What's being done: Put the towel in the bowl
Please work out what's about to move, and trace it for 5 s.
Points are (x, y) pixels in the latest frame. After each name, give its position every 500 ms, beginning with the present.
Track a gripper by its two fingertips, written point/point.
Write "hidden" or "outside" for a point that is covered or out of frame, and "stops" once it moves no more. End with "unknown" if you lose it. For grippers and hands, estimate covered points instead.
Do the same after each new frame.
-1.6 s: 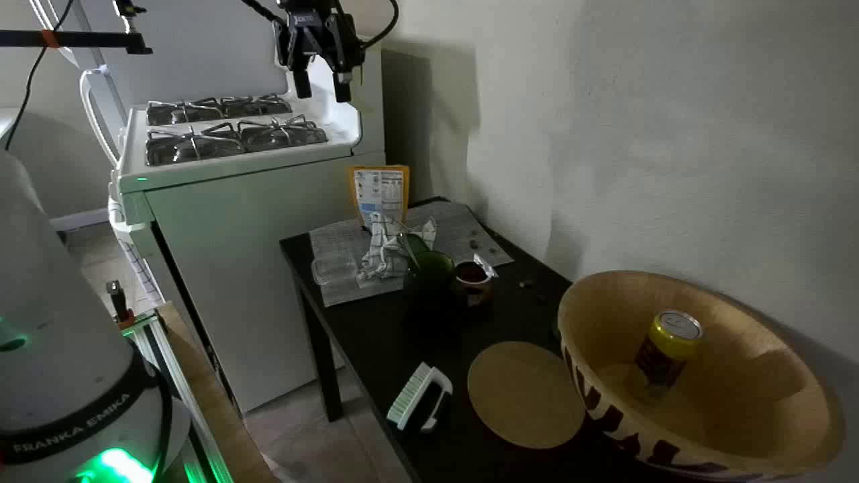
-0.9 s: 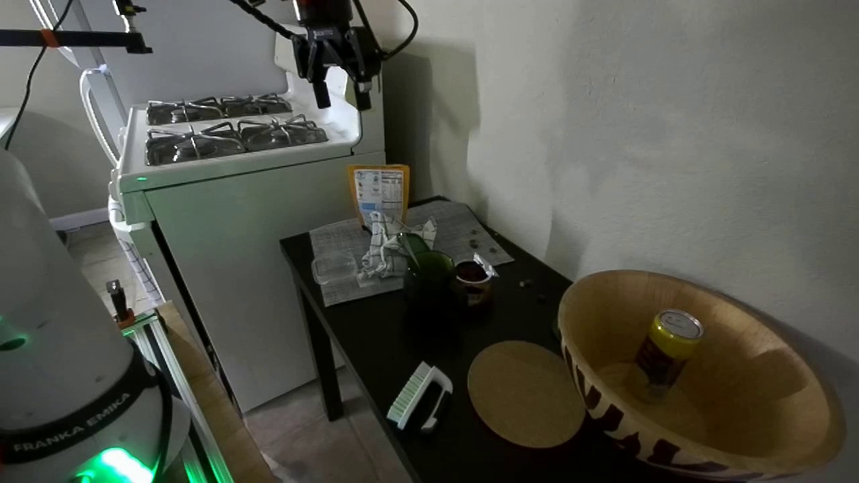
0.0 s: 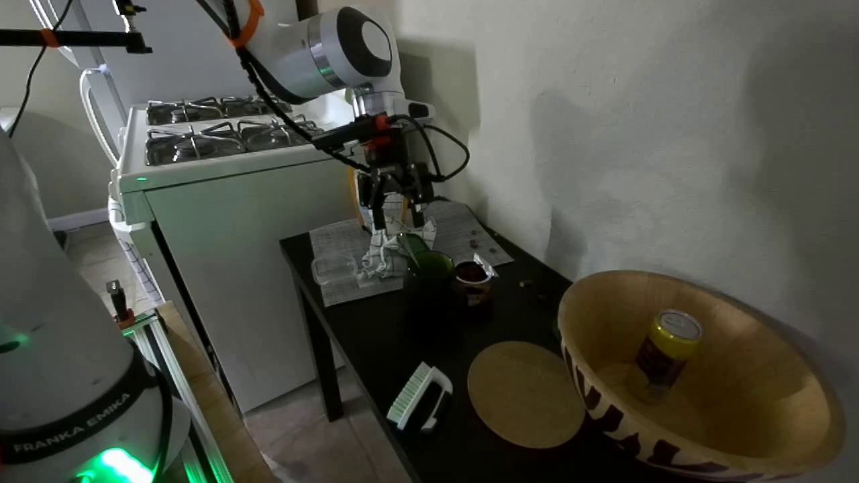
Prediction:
gripper: (420, 226)/(384, 229) (423, 223)/(387, 226) (417, 220)/(379, 224) (424, 224)/(386, 230) (426, 225)/(388, 232) (429, 231)/(396, 237) (419, 236)/(389, 242) (423, 238)/(394, 244) (422, 232)/(386, 239) (421, 233)/(393, 239) (412, 238)/(407, 239)

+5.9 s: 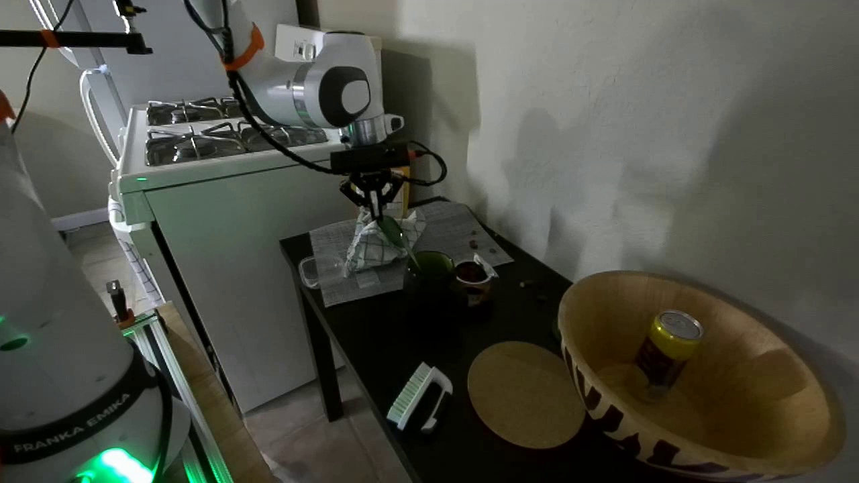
white checkered towel: (383, 241) (383, 234) (410, 227) (439, 212) (443, 202) (436, 199) (435, 186) (456, 160) (469, 117) (525, 120) (523, 113)
green plastic scoop: (391, 229) (413, 202) (445, 174) (469, 148) (466, 137) (450, 136) (457, 115) (475, 79) (517, 25) (581, 3) (587, 4)
gripper: (382, 218)/(377, 219) (394, 193)/(388, 194) (433, 162)/(427, 164) (458, 135)/(452, 137) (454, 124)/(449, 126) (434, 128)/(429, 130) (432, 112)/(427, 115) (463, 74)/(457, 77) outside/(479, 2) outside outside

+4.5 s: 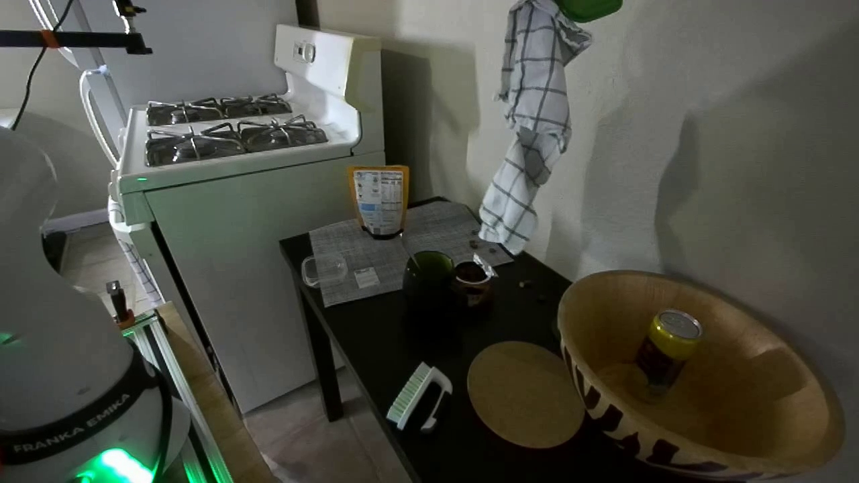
white checkered towel: (532, 122) (528, 113) (600, 115) (676, 150) (710, 205) (705, 247) (665, 276) (651, 297) (646, 310) (641, 322) (645, 330)
green plastic scoop: (587, 3) (587, 4) hidden (790, 14) (826, 72) (816, 126) (757, 184) (715, 225) (691, 250) (666, 276) (681, 327)
gripper: outside outside outside outside (834, 38)/(816, 44) (789, 102)/(773, 108) (727, 149)/(714, 156) (653, 225)/(642, 228) (632, 257)/(621, 258) (643, 251)/(632, 252) (640, 294)/(629, 295)

